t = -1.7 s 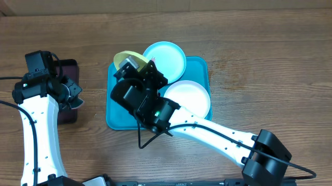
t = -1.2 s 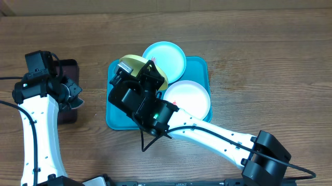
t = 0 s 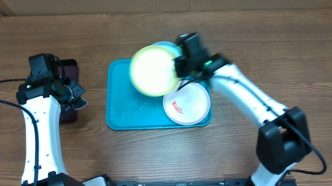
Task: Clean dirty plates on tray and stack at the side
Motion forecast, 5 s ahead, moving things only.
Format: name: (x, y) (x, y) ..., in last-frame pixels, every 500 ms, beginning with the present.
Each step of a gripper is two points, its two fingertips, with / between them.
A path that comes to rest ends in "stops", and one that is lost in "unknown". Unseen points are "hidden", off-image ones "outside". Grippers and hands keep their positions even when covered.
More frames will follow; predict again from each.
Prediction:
yellow plate: (155, 71) (184, 70) (213, 69) (243, 68) stops
light blue plate: (163, 63) (163, 63) (163, 63) (163, 63) (163, 63) (163, 63) (163, 63) (163, 63) (155, 72) (140, 87) (135, 95)
pink and green sponge: (79, 102) (79, 101) (80, 100) (80, 100) (80, 99) (80, 99) (80, 98) (80, 98) (82, 97) (84, 95) (95, 89)
robot's left gripper: (75, 98)/(75, 97) (75, 96)/(75, 96) (75, 96)/(75, 96) (76, 95)/(76, 95) (76, 94)/(76, 94) (76, 94)/(76, 94) (76, 93)/(76, 93) (76, 93)/(76, 93) (76, 93)/(76, 93) (80, 91)/(80, 91) (94, 87)/(94, 87)
robot's right gripper: (179, 65)/(179, 65) (242, 62)/(242, 62) (263, 70)/(264, 71) (246, 60)/(254, 66) (195, 60)/(213, 59) (183, 50)/(198, 49) (177, 59)/(189, 58) (177, 61)/(188, 60) (179, 62)/(180, 62) (158, 79)/(159, 79) (153, 88)/(155, 87)

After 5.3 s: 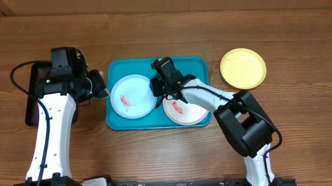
light blue plate: (133, 97) (134, 96) (135, 96) (136, 94) (135, 88) (136, 87) stops
pink and green sponge: (102, 87) (106, 90) (108, 89) (111, 89) (127, 83) (132, 86) (141, 89) (132, 92) (128, 91) (135, 86) (130, 86)
robot's left gripper: (99, 86)/(99, 86) (104, 88)/(104, 88) (107, 88)/(107, 88) (110, 88)/(110, 88) (126, 80)/(126, 80) (131, 83)/(132, 83) (142, 85)/(142, 85) (134, 91)/(134, 91) (121, 87)/(121, 87) (139, 81)/(139, 81) (128, 84)/(128, 84)
robot's right gripper: (152, 86)/(159, 84) (152, 81)/(164, 75) (153, 84)/(160, 80) (156, 83)/(157, 83) (158, 85)/(158, 85) (159, 84)/(159, 84) stops

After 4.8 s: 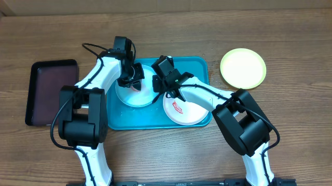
light blue plate: (137, 86) (135, 87) (135, 87) (135, 87) (135, 87) (136, 85) (139, 78) (141, 71) (147, 75) (153, 79) (199, 61)
pink and green sponge: (136, 85) (121, 88) (137, 79) (130, 91) (112, 85) (96, 81) (91, 83) (86, 85) stops
robot's left gripper: (137, 82)/(137, 82) (117, 85)/(117, 85) (139, 77)/(139, 77) (125, 90)/(126, 90) (111, 86)/(111, 86) (90, 77)/(91, 77) (81, 80)/(81, 80) (83, 80)/(83, 80) stops
robot's right gripper: (161, 82)/(161, 82) (159, 82)/(159, 82) (159, 82)/(159, 82) (159, 82)/(159, 82) (159, 82)/(159, 82) (160, 82)/(160, 82) (160, 62)/(160, 62) (152, 61)/(152, 61) (157, 50)/(157, 50) (171, 64)/(171, 64) (223, 63)/(223, 63)

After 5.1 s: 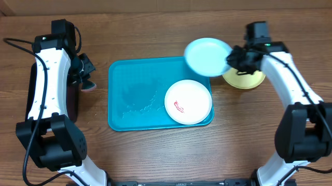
light blue plate: (209, 57) (240, 57) (242, 60) (243, 65) stops
white plate: (188, 102) (188, 102) (188, 102) (188, 102) (188, 102) (188, 102) (188, 102) (188, 102) (185, 102) (173, 103) (167, 102)
robot's right gripper: (233, 64)/(233, 64) (261, 68)/(262, 68) (263, 71)/(263, 71) (257, 67)/(269, 75) (219, 65)/(232, 72) (204, 78)/(219, 75) (195, 85)/(206, 77) (193, 93)/(203, 85) (197, 96)/(203, 92) (192, 94)/(193, 93) (186, 96)/(188, 95)

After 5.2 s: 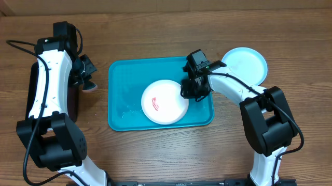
white plate: (165, 102) (156, 92) stops
pink and green sponge: (89, 84) (89, 83) (77, 80) (57, 86) (58, 99) (59, 100) (56, 97) (55, 98) (55, 99) stops
robot's left gripper: (86, 80)/(86, 80) (85, 78)/(86, 78) (71, 76)/(71, 76) (51, 84)/(52, 84) (55, 98)/(56, 96) (56, 97)/(56, 97) (49, 96)/(56, 89) (55, 98)/(55, 98) (52, 98)/(52, 98) (55, 103)/(55, 102) (43, 88)/(43, 88)
robot's right gripper: (184, 96)/(185, 95) (178, 93)/(178, 93) (178, 92)/(183, 92) stops

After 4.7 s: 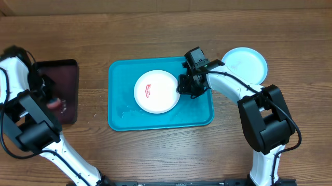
pink and green sponge: (53, 102) (55, 100) (57, 99) (51, 91) (45, 83) (49, 89) (85, 72) (142, 80) (158, 90) (156, 96) (156, 96)
robot's left gripper: (50, 99)/(50, 98) (45, 90)/(45, 90) (56, 97)/(56, 97) (60, 100)/(61, 100) (43, 82)/(43, 82) (48, 88)/(48, 87) (85, 69)/(85, 68) (149, 83)/(149, 83) (159, 88)/(159, 88) (157, 93)/(157, 93) (157, 93)/(157, 93)
robot's right gripper: (178, 91)/(184, 92) (178, 91)/(184, 91) (179, 91)/(184, 91) (179, 91)/(184, 92) (179, 91)/(184, 91) (179, 91)/(185, 91) (179, 90)/(185, 91) (179, 90)/(185, 91) (173, 88)/(188, 89) (170, 87)/(191, 88) (170, 87)/(191, 88)

